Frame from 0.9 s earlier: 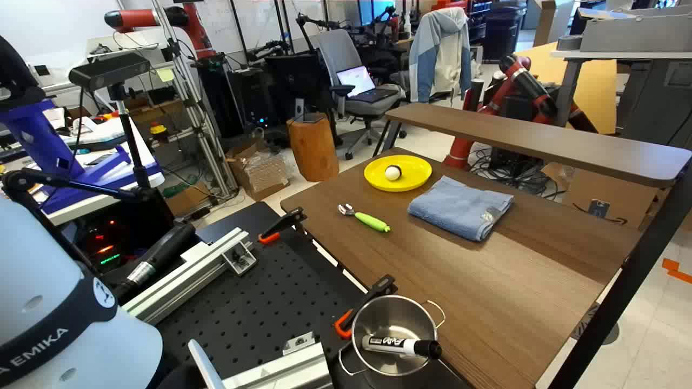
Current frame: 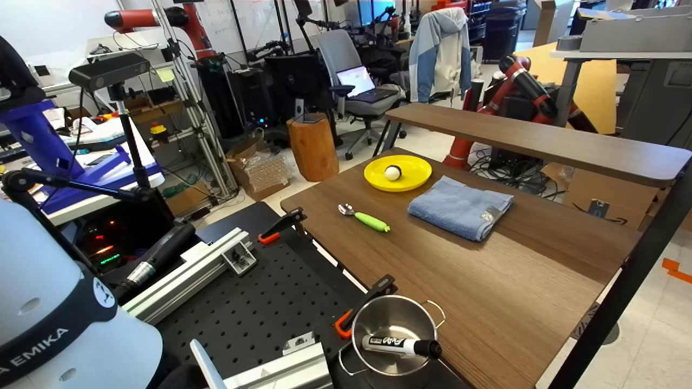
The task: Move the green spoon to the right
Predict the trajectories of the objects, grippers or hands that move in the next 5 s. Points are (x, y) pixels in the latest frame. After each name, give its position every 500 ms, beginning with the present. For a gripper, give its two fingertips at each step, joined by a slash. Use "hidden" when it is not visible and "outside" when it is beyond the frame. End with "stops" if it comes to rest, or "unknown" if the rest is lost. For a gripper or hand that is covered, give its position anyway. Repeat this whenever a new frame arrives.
gripper: (345, 3)/(312, 15) (411, 65)/(375, 64) (432, 80)/(396, 76) (431, 81)/(395, 77) (428, 106)/(393, 100) (420, 161)/(381, 159) (430, 185)/(386, 193) (428, 197)/(389, 212) (420, 200)/(387, 219) (406, 206)/(380, 227) (391, 208)/(367, 227)

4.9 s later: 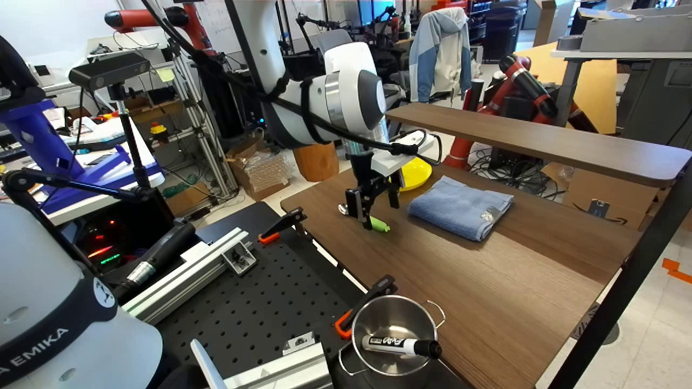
green-handled spoon: (364, 218) (368, 216) (371, 213) (382, 203) (408, 191) (449, 190) (489, 202) (532, 221) (561, 249) stops
gripper: (395, 208)/(370, 228) (384, 215)/(369, 226) (383, 218)/(376, 222) (390, 209)/(383, 213) (411, 199)/(401, 201) (455, 198)/(442, 197) (492, 217)/(478, 213) (530, 238)/(518, 231) (561, 266)/(549, 257) (565, 270)/(540, 251) (577, 265)/(534, 236)

